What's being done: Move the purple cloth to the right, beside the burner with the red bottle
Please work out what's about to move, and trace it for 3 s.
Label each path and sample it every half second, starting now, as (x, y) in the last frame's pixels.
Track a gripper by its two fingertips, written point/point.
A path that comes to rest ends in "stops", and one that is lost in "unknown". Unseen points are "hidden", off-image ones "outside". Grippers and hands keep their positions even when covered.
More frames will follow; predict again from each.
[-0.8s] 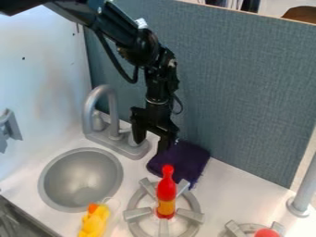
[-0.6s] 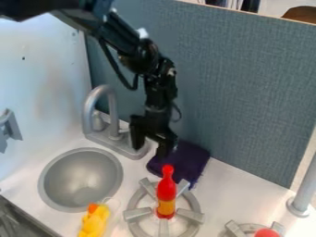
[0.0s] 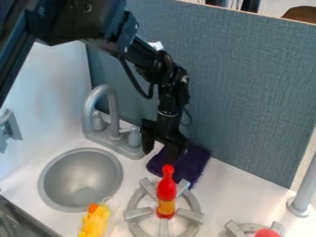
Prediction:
purple cloth: (180, 162) (180, 162) (180, 162) (182, 163) (209, 177) (229, 190) (235, 196)
black robot gripper: (147, 153)/(170, 164) (149, 155)/(172, 166) (151, 160)/(175, 166) (153, 162)/(179, 166) (179, 173)/(206, 179) (198, 185)/(226, 194) (206, 189)/(236, 200)

